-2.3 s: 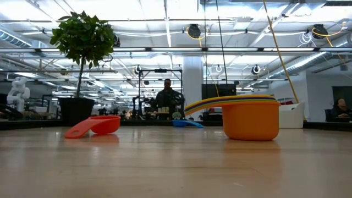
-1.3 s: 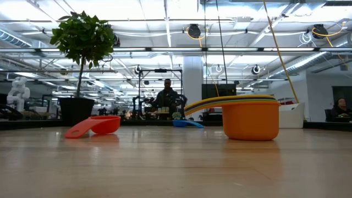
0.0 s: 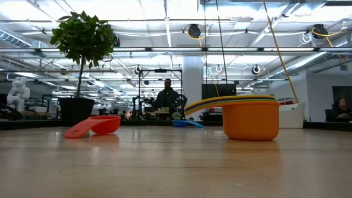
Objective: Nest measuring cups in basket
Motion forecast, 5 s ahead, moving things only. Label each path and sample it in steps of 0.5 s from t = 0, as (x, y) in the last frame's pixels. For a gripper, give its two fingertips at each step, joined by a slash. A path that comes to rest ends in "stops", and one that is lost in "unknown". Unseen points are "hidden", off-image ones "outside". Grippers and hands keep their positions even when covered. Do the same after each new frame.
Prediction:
teal measuring cup: hidden hidden hidden (242, 1) (227, 18) (215, 43) (220, 55) (233, 59) (242, 65) (247, 74) (244, 79)
robot's left gripper: outside outside outside outside outside (173, 29)/(173, 29) (190, 31)/(190, 31) (198, 36)/(198, 36) (202, 38)/(202, 39) (210, 52)/(210, 53) (209, 53)/(209, 58)

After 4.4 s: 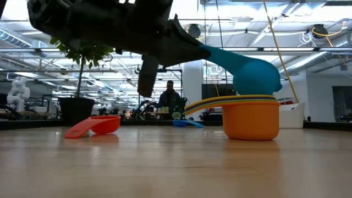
teal measuring cup: (248, 73) (244, 79) (245, 82) (243, 86) (239, 86) (239, 93) (239, 101) (239, 103) stops
robot's left gripper: (210, 51)/(210, 53) (209, 53)/(209, 57) (209, 50)/(208, 63) (205, 61)/(205, 77) (197, 52)/(195, 62) (194, 64)/(190, 72) (182, 90)/(184, 93) (188, 98)/(188, 102) (192, 97)/(191, 100) (194, 96)/(193, 98) (196, 109)/(194, 112)

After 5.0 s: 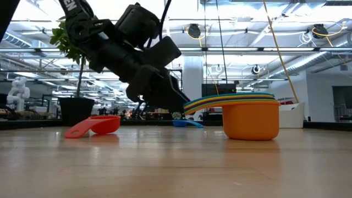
red measuring cup: (96, 126) (96, 126) (96, 126) (96, 126) (96, 126) (96, 126) (96, 126) (96, 126) (99, 126) (103, 125) (105, 125)
robot's left gripper: (196, 109)/(194, 112) (198, 107)/(196, 110) (197, 108)/(196, 111) (189, 112)/(188, 116) (169, 108)/(170, 113) (139, 100)/(145, 99) (86, 101)/(96, 97) (68, 117)/(83, 113) (79, 131)/(91, 130) (85, 133)/(103, 133) (93, 131)/(108, 132)

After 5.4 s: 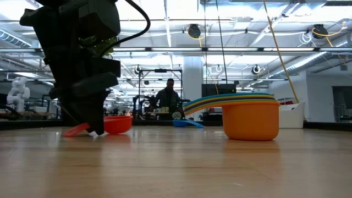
red measuring cup: (106, 125) (111, 124) (124, 102) (137, 35) (133, 3) (127, 0) (126, 1) (126, 1) (125, 3) (124, 2) (149, 2)
robot's left gripper: (93, 132)/(102, 134) (92, 132)/(96, 135) (106, 114)/(110, 112) (135, 49)/(136, 36) (135, 10)/outside (132, 10)/outside (130, 13)/outside (130, 13)/outside (128, 14)/outside (133, 13)/outside (140, 6)/outside

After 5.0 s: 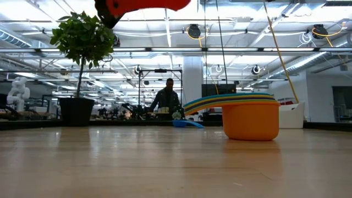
robot's left gripper: (140, 6)/outside outside outside outside outside outside outside outside outside outside outside

